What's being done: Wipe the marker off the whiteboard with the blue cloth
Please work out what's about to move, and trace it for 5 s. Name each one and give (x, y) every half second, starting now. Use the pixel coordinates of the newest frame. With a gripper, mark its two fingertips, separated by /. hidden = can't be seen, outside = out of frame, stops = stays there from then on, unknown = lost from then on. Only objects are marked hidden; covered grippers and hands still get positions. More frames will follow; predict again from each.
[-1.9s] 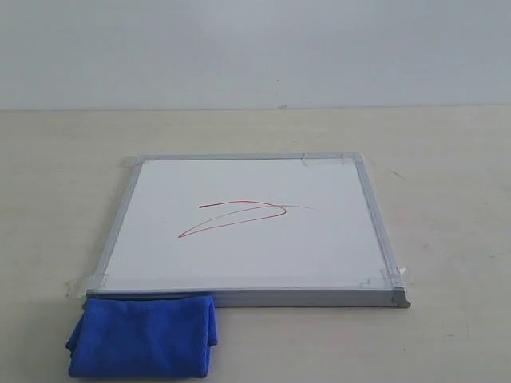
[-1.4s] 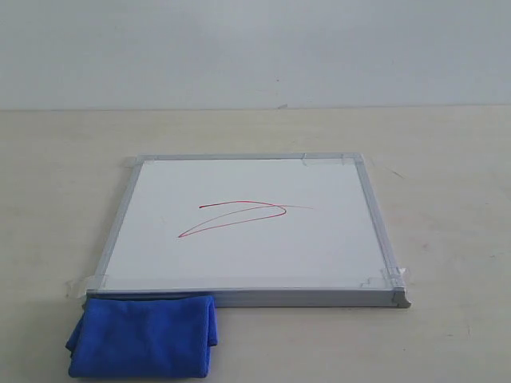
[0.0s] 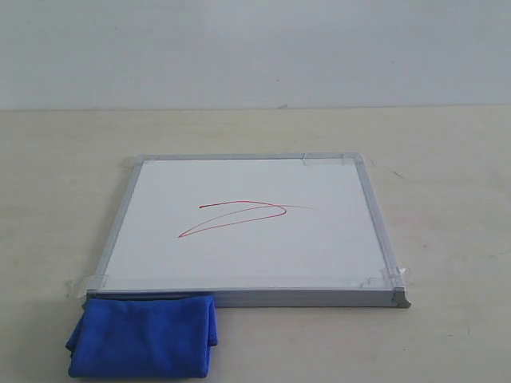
blue cloth: (143, 337) (143, 337) (143, 337) (143, 337) (131, 317) (101, 268) (72, 219) (184, 188) (211, 214) (305, 194) (233, 225)
robot's right gripper: outside (356, 211)/(356, 211) (205, 245)/(205, 245) (126, 333)/(132, 309) (123, 369)/(140, 316) (132, 345)/(135, 338) (60, 222)/(63, 218) (176, 185)/(179, 183) (201, 216)/(203, 214) (310, 187)/(313, 186) (200, 242)/(202, 240)

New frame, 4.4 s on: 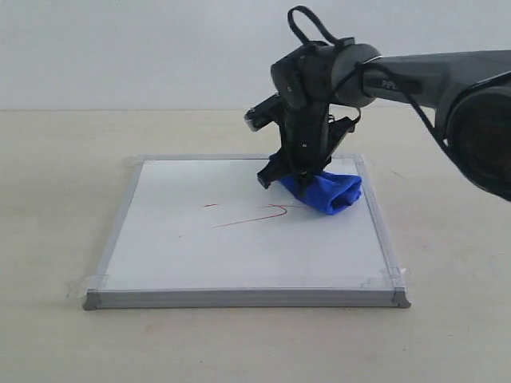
blue cloth: (319, 188) (248, 219) (224, 233) (327, 204) (318, 208) (297, 203) (277, 199) (246, 198) (259, 194) (240, 204) (317, 213)
robot's right gripper: (306, 186)/(308, 185) (229, 225)/(231, 223) (202, 240)/(204, 238) (342, 195)/(344, 194) (246, 250)/(247, 248) (273, 225)/(275, 224) (259, 203)/(261, 203) (172, 215)/(174, 214) (247, 189)/(249, 189) (219, 204)/(220, 203) (298, 201)/(299, 201)

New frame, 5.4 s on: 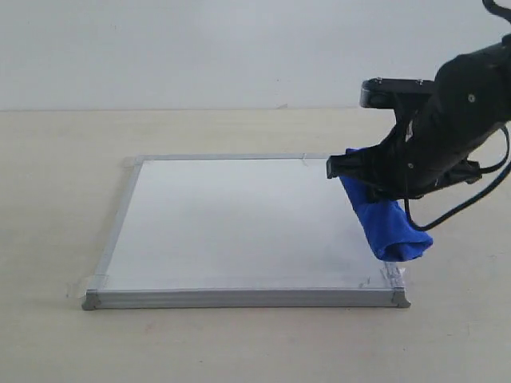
blue cloth: (383, 208) (421, 231) (424, 240) (422, 241) (422, 241) (420, 237) stops
robot's right gripper: (368, 191)/(371, 191) (412, 210)/(414, 210) (413, 228)/(415, 228) (405, 236)/(407, 236) (404, 234)/(406, 234) (384, 182)/(430, 188) outside outside outside outside outside

